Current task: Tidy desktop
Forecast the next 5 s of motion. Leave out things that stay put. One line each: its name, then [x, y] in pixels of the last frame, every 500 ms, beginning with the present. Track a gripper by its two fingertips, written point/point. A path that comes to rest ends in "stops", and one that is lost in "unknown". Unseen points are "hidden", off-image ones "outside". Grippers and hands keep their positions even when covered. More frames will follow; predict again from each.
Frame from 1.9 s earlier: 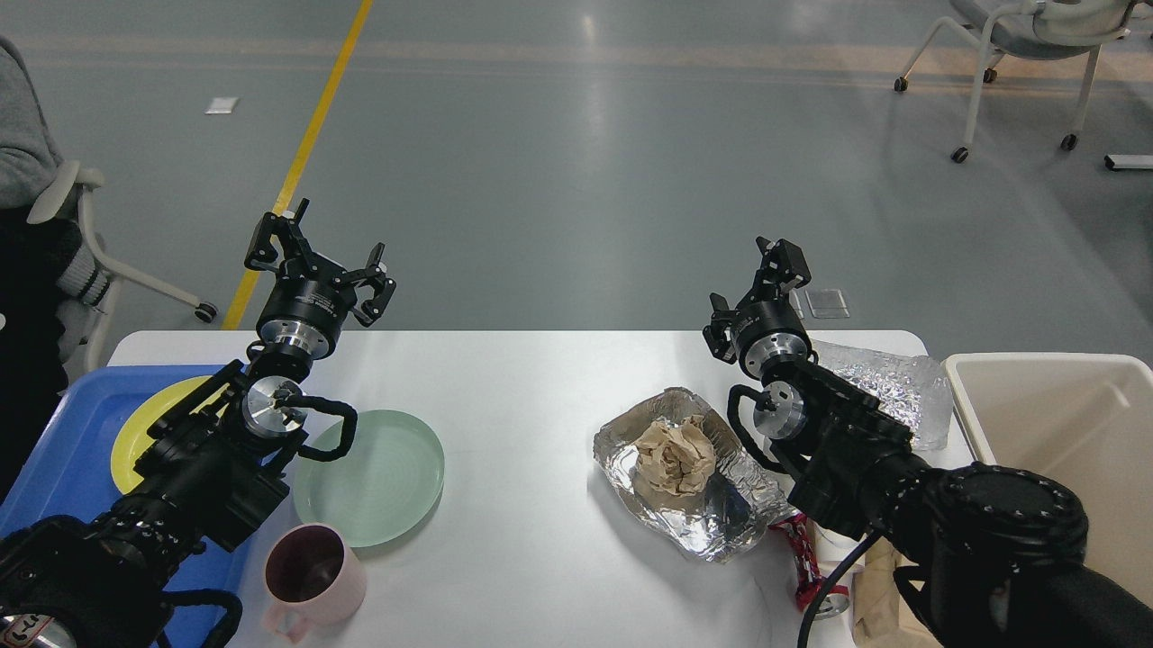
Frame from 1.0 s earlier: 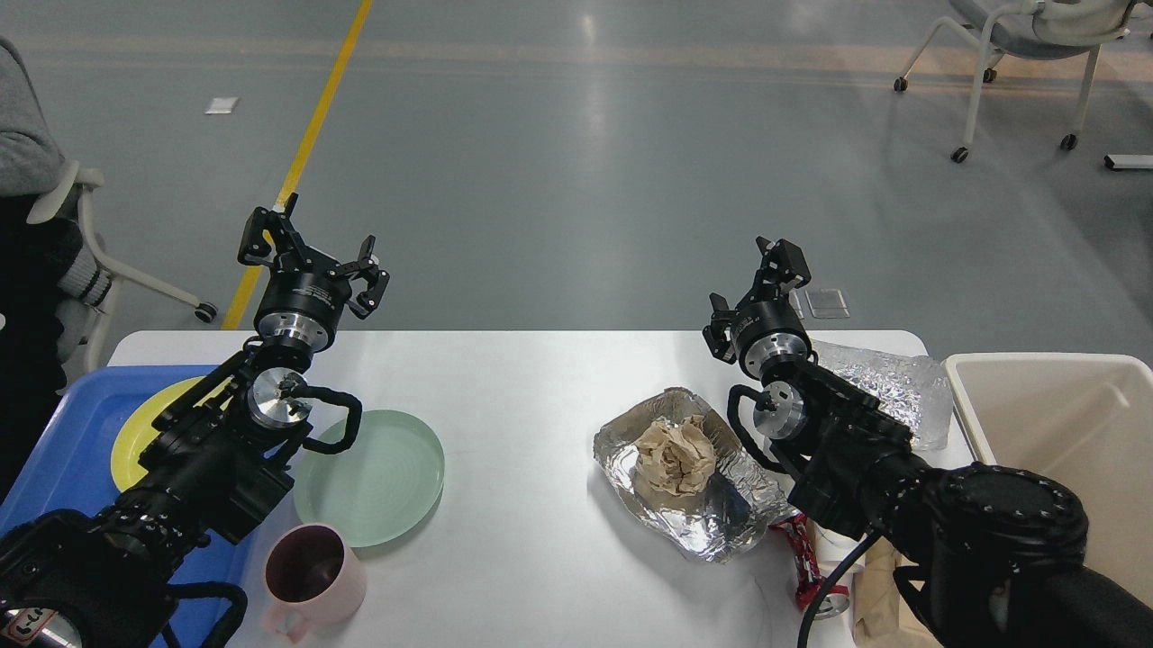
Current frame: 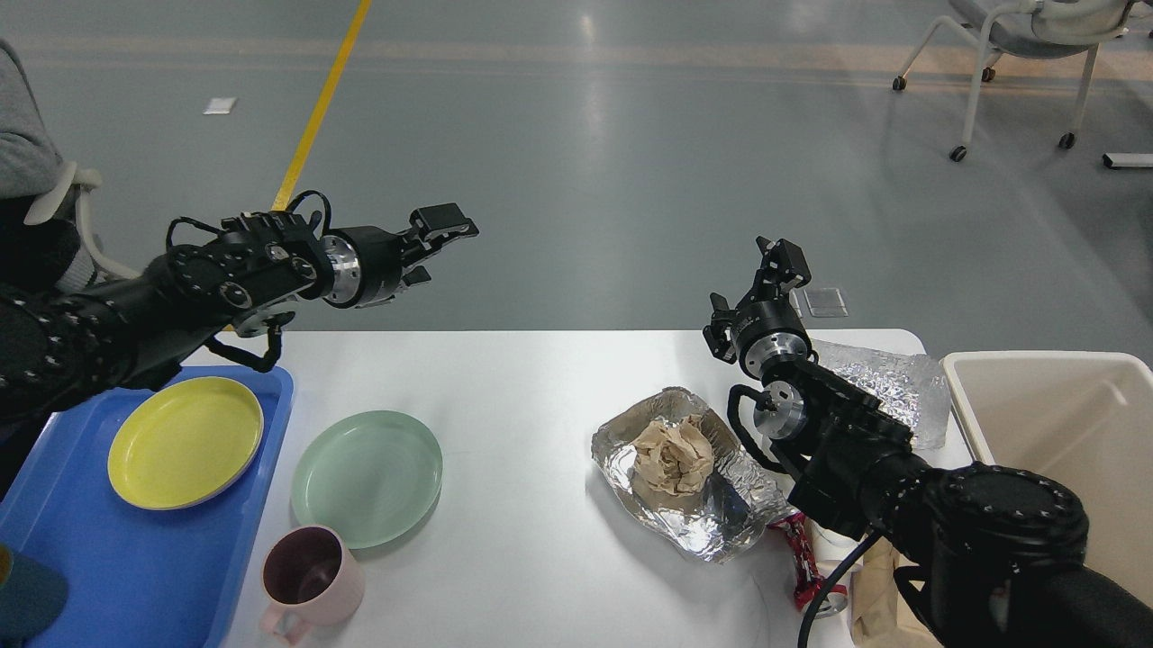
pink mug: [314, 580] [314, 580] [314, 580] [314, 580] [314, 580] [314, 580] [314, 580] [318, 581] [329, 576] [320, 591] [289, 559]
robot's left gripper: [471, 227]/[427, 269] [451, 276]/[394, 311] [382, 345]/[305, 366] [345, 482]/[252, 484] [284, 484]/[192, 469] [289, 525]/[208, 505] [304, 562]/[230, 541] [332, 567]/[277, 547] [312, 569]/[310, 569] [294, 582]/[294, 582] [268, 563]/[268, 563]

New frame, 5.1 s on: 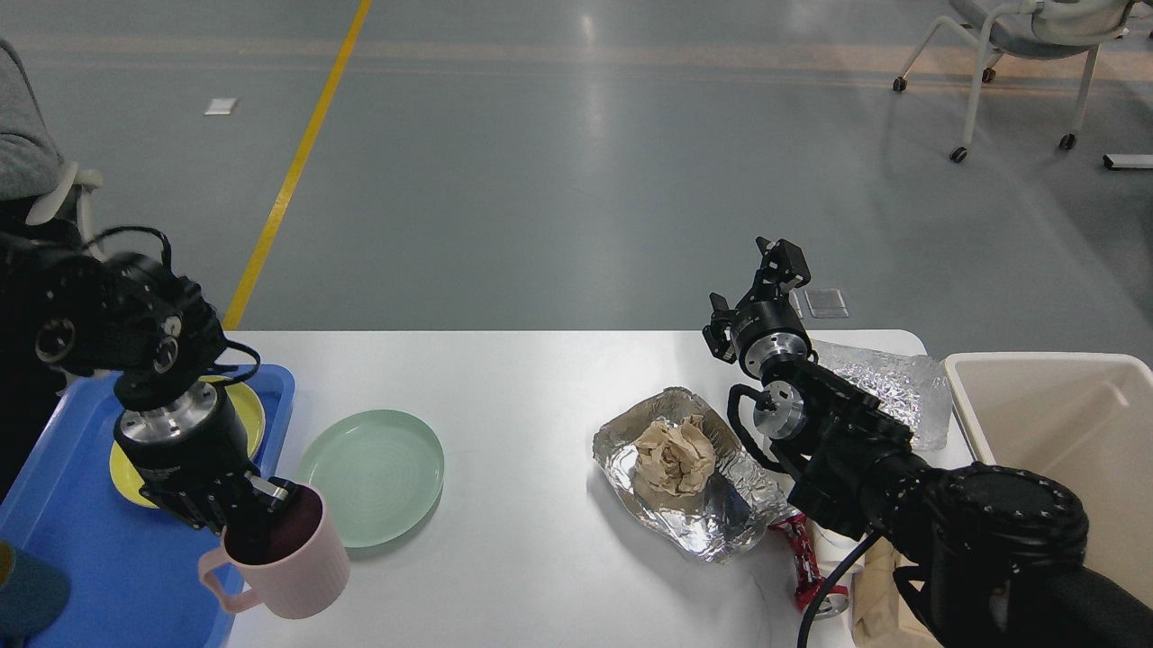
pink mug: [283, 553] [227, 383] [135, 500] [122, 549] [143, 562] [142, 571] [142, 579] stops
robot's left gripper: [256, 553]/[256, 553] [206, 384]/[206, 384] [104, 496]/[104, 496] [82, 550]/[82, 550] [113, 558]/[113, 558] [124, 579]/[83, 578] [129, 569]/[55, 572] [152, 433]/[69, 441] [212, 391]/[133, 396] [292, 464]/[230, 472] [319, 513]/[267, 536]

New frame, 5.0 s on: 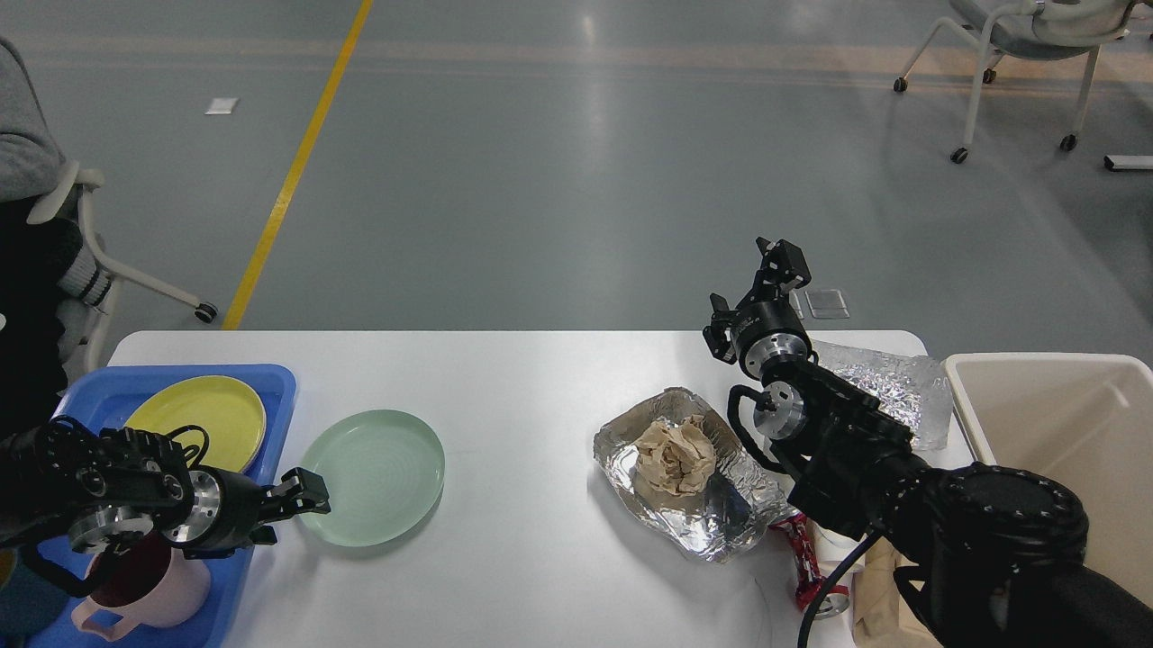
pale green plate: [369, 477] [370, 478] [372, 480] [377, 484] [365, 463] [294, 371] [238, 269] [211, 364] [203, 409] [168, 402] [152, 414]
robot's left gripper: [320, 509]/[269, 535] [327, 502]/[300, 524] [319, 526]/[309, 535] [318, 536]/[318, 536] [313, 517]/[313, 517] [231, 420]/[231, 420] [133, 234]/[133, 234] [91, 394]/[91, 394] [129, 424]/[129, 424] [103, 466]/[103, 466] [85, 466]/[80, 469]

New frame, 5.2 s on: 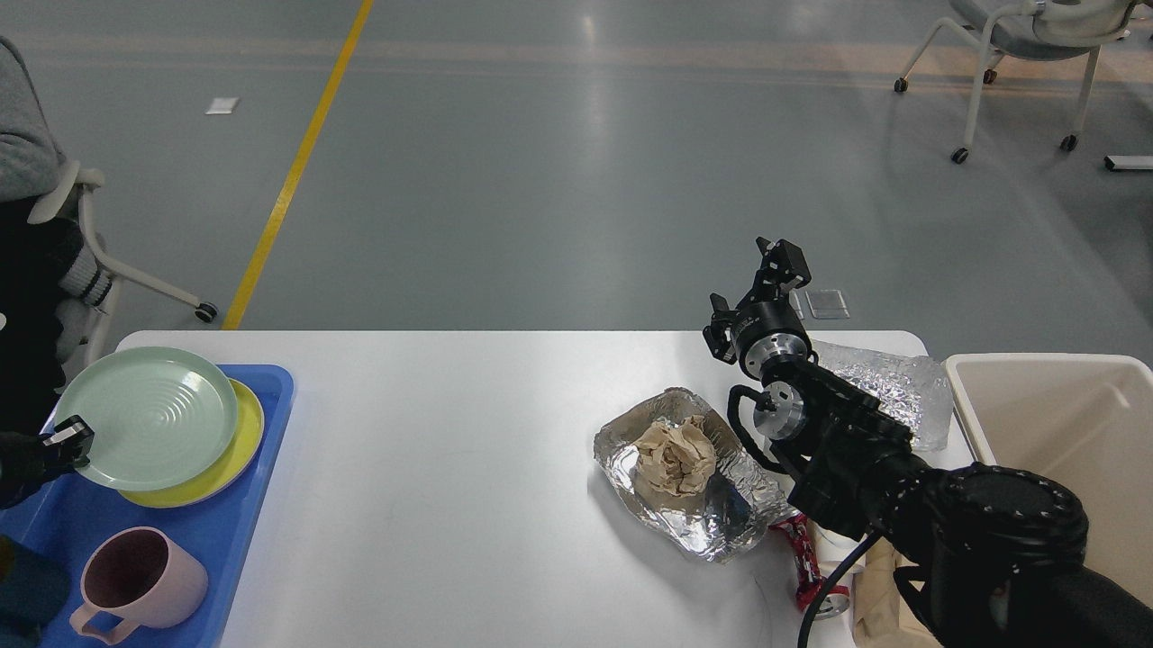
pale green plate: [146, 418] [183, 439] stops
robot's left gripper: [78, 451]/[60, 465] [97, 438]/[51, 473] [112, 415]/[53, 461] [171, 258]/[100, 290] [276, 10]/[243, 63] outside/[209, 43] outside/[219, 53] [190, 44]/[265, 104] [220, 108]/[294, 155] [287, 202]/[359, 233] [315, 233]/[384, 262]

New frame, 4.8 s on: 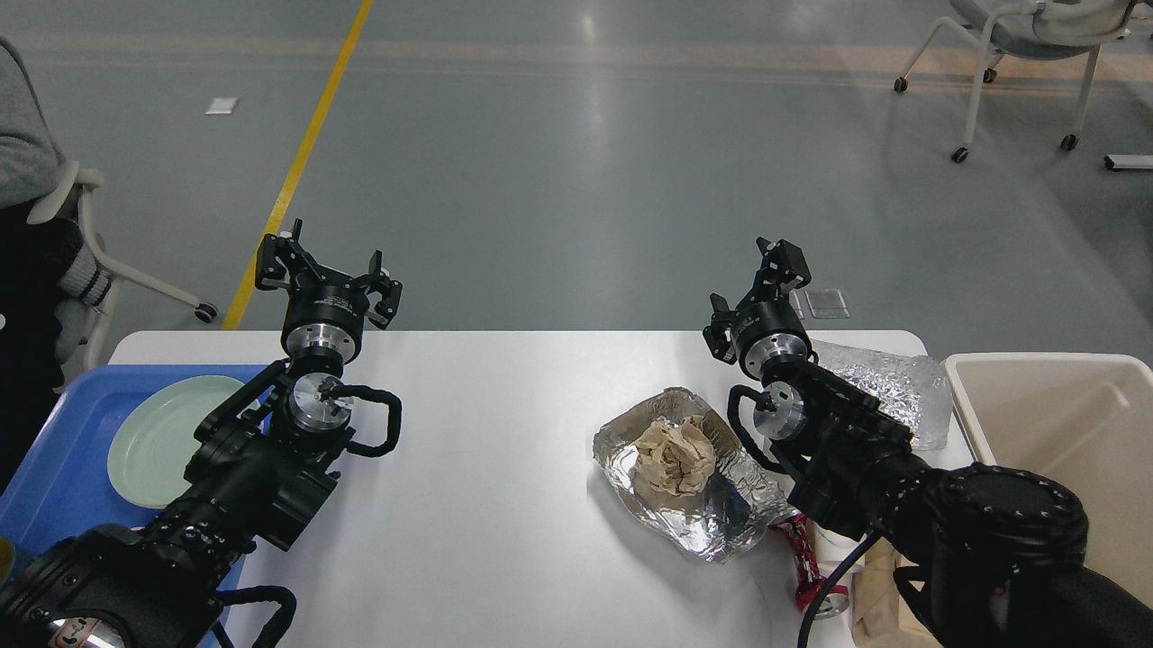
robot's right gripper: [764, 242]/[724, 293] [764, 241]/[724, 293] [764, 241]/[723, 293] [764, 241]/[724, 293] [764, 241]/[724, 293] [764, 234]/[723, 285] [785, 223]/[742, 274] [787, 220]/[744, 271] [772, 216]/[732, 270] [731, 203]/[697, 263] [672, 123]/[652, 196]

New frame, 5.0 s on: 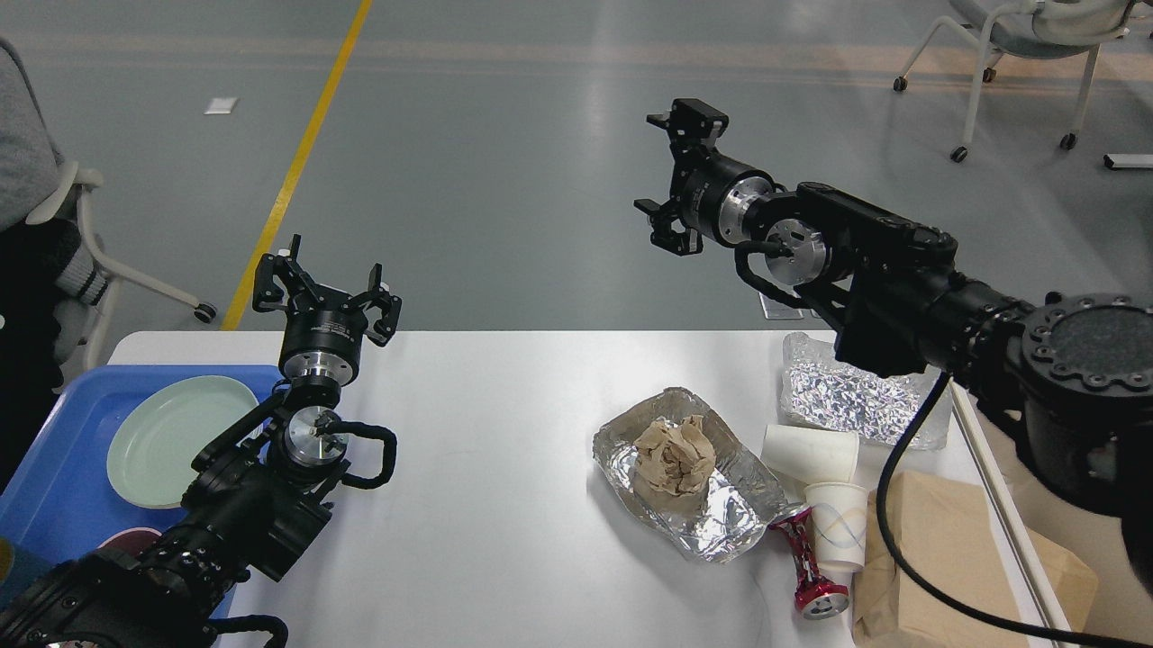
brown paper bag: [935, 567] [935, 567] [935, 567] [935, 567] [935, 567] [935, 567] [935, 568] [949, 559] [978, 456] [894, 159] [796, 47]
robot's right gripper: [666, 121]/[650, 196] [667, 74]/[723, 131] [680, 41]/[775, 87] [727, 263]/[810, 283] [819, 411]/[897, 421] [855, 493]/[932, 500] [894, 540]/[894, 540] [914, 535]/[914, 535] [1010, 459]/[1010, 459] [898, 69]/[898, 69] outside

